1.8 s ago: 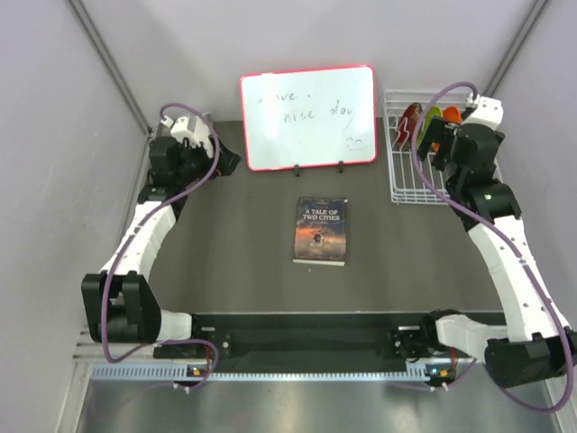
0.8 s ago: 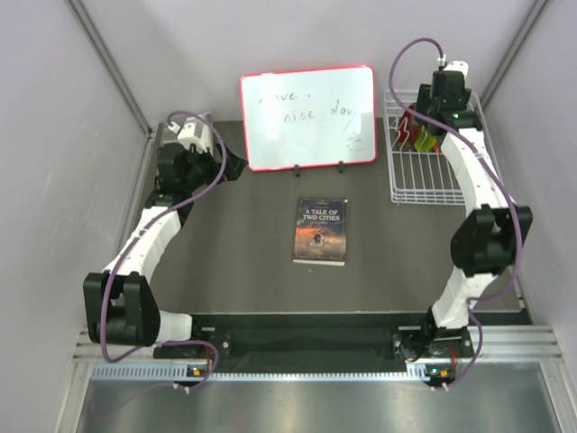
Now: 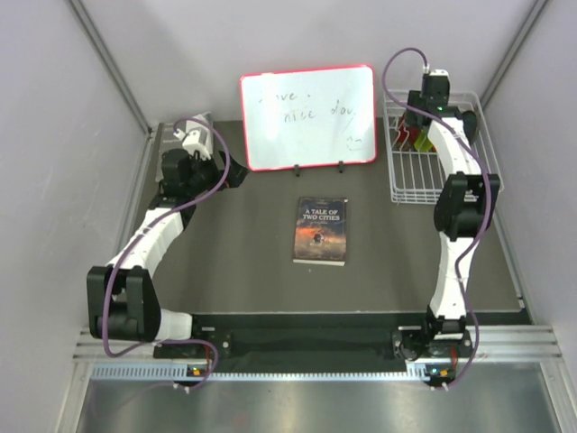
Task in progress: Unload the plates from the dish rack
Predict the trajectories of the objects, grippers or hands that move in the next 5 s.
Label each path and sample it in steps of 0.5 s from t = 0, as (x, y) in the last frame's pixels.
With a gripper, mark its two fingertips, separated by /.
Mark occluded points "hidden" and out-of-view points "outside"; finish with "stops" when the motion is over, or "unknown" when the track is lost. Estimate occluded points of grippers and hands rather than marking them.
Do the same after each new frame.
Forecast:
red floral plate: (408, 126) (408, 126) hidden hidden (407, 108) (373, 142) (336, 166) (328, 168) (326, 172) (295, 185) (261, 208)
robot's left gripper: (224, 173)/(248, 170) (226, 172)/(249, 169) (224, 173)/(247, 170) (224, 173)/(247, 169) (232, 170)/(253, 166) (252, 168)/(263, 164) (275, 176)/(281, 172) (308, 172)/(313, 170) (315, 175)/(315, 175) (286, 182)/(288, 182) (242, 219)/(245, 218)
robot's right gripper: (411, 122)/(429, 123) (420, 128)/(420, 128) (413, 126)/(414, 126) (428, 110)/(429, 110) (433, 101)/(433, 101) (382, 153)/(382, 153) (352, 170)/(352, 170) (344, 172)/(344, 172) (342, 177)/(343, 177) (343, 162)/(364, 168) (382, 135)/(406, 144)

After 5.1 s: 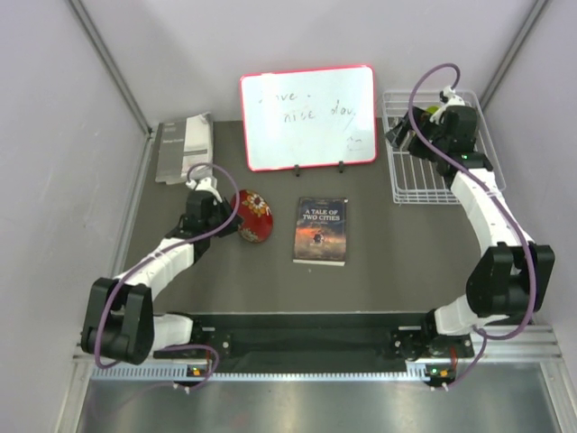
red floral plate: (252, 216) (247, 222) (249, 228) stops
lime green plate: (427, 128) (427, 128) (427, 128) (427, 128) (427, 128) (427, 128) (427, 128) hidden (421, 111) (369, 153) (332, 176)
robot's left gripper: (239, 221)/(242, 220) (232, 230)/(238, 227) (223, 240)/(237, 233) (220, 238)/(241, 229) (251, 192)/(271, 189) (257, 189)/(276, 188) (258, 191)/(276, 189) (251, 190)/(272, 188) (256, 191)/(276, 188) (274, 182)/(287, 179) (289, 185)/(301, 183)
robot's right gripper: (387, 135)/(411, 144) (391, 134)/(416, 142) (401, 135)/(428, 143) (414, 127)/(443, 134) (430, 118)/(451, 121) (433, 127)/(441, 128) (441, 127)/(441, 127) (433, 119)/(433, 119) (444, 111)/(444, 111) (394, 155)/(394, 155) (357, 177)/(357, 177)

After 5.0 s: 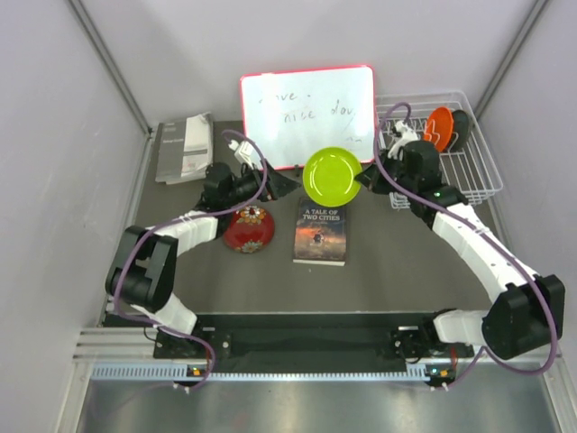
lime green plate: (332, 177) (316, 182) (300, 191) (274, 205) (253, 213) (248, 219) (248, 225) stops
orange plate: (438, 130) (438, 130) hidden hidden (438, 130) (438, 130) (438, 130) (438, 130) (438, 130) (437, 126) (436, 118)
robot's left gripper: (289, 185)/(301, 183) (295, 185)/(298, 185) (291, 187)/(291, 187) (259, 202)/(259, 202) (231, 218)/(231, 218) (230, 227)/(232, 226) (221, 237)/(240, 229) (218, 229)/(241, 220) (233, 205)/(256, 199) stops
robot's right gripper: (357, 177)/(357, 177) (338, 181)/(338, 181) (325, 183)/(343, 186) (362, 157)/(389, 162) (390, 146)/(417, 152) (403, 136)/(430, 144) (423, 131)/(452, 138) (437, 120)/(464, 125) (444, 128)/(453, 129) (449, 130)/(449, 130) (446, 120)/(446, 120)

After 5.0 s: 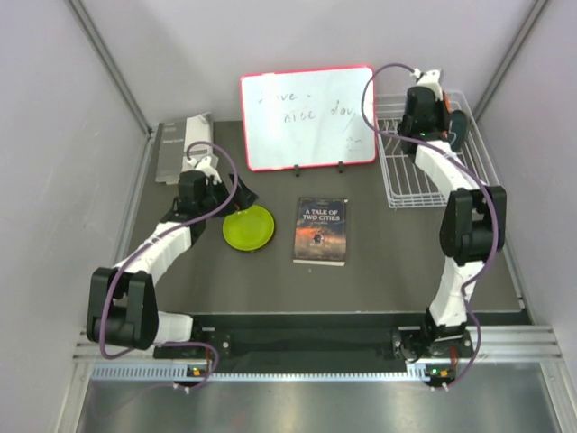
orange plate: (436, 117) (417, 115) (361, 159) (330, 182) (323, 187) (300, 193) (271, 202) (253, 214) (246, 221) (249, 226) (249, 226)
robot's left gripper: (234, 203)/(256, 197) (250, 192)/(270, 188) (285, 189)/(302, 186) (295, 184)/(311, 183) (302, 181)/(302, 181) (290, 187)/(290, 187) (246, 202)/(246, 202) (229, 214)/(229, 214) (226, 223)/(226, 223) (218, 230)/(236, 223) (216, 218)/(239, 209)
robot's right gripper: (449, 116)/(449, 116) (436, 121)/(436, 121) (373, 176)/(373, 176) (348, 188)/(348, 188) (343, 191)/(343, 191) (335, 182)/(352, 186) (395, 153)/(415, 161) (418, 138)/(439, 147) (432, 121)/(457, 132) (439, 125)/(465, 135) (458, 118)/(481, 123)

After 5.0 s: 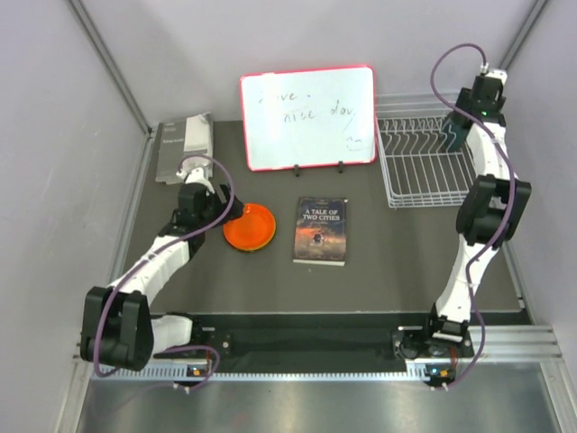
dark teal plate: (454, 131) (454, 131) (454, 131) (454, 130) (454, 129) hidden hidden (386, 140) (355, 168) (324, 193) (312, 197)
robot's left gripper: (219, 213)/(242, 205) (236, 204)/(257, 198) (238, 206)/(259, 200) (239, 205)/(259, 200) (239, 206)/(260, 201) (239, 206)/(260, 201) (240, 204)/(262, 199) (250, 197)/(269, 192) (270, 191)/(288, 190) (283, 192)/(300, 192) (290, 192)/(300, 191)
robot's right gripper: (461, 120)/(481, 125) (465, 126)/(475, 129) (459, 134)/(468, 136) (462, 134)/(465, 134) (456, 132)/(459, 133) (461, 124)/(464, 124) (466, 114)/(469, 114) (407, 134)/(410, 134) (371, 173)/(373, 173) (338, 198)/(340, 198) (327, 202)/(328, 202)

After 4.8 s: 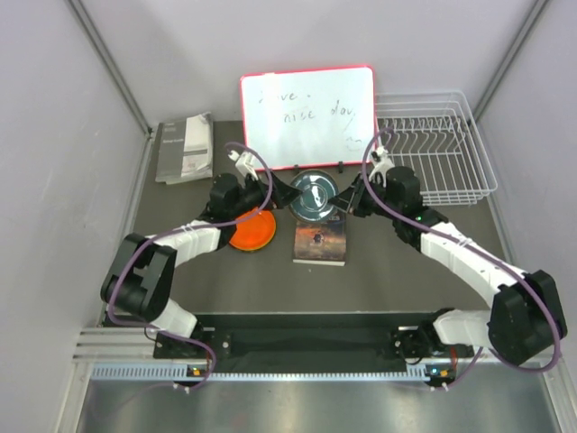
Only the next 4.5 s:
dark teal plate: (314, 196) (309, 198) (297, 201) (260, 213) (247, 220) (247, 223) stops
robot's left gripper: (287, 192)/(302, 191) (294, 187)/(295, 187) (283, 189)/(285, 189) (240, 207)/(242, 207) (231, 212)/(233, 212) (230, 217)/(234, 215) (219, 223)/(239, 216) (212, 194)/(235, 186) (208, 178)/(236, 174) (218, 174)/(248, 173)
robot's right gripper: (329, 200)/(331, 201) (322, 204)/(324, 204) (313, 197)/(323, 201) (338, 180)/(353, 184) (340, 182)/(355, 186) (342, 183)/(359, 187) (350, 183)/(372, 187) (380, 172)/(409, 175) (413, 180)/(446, 187) (417, 181)/(450, 189)

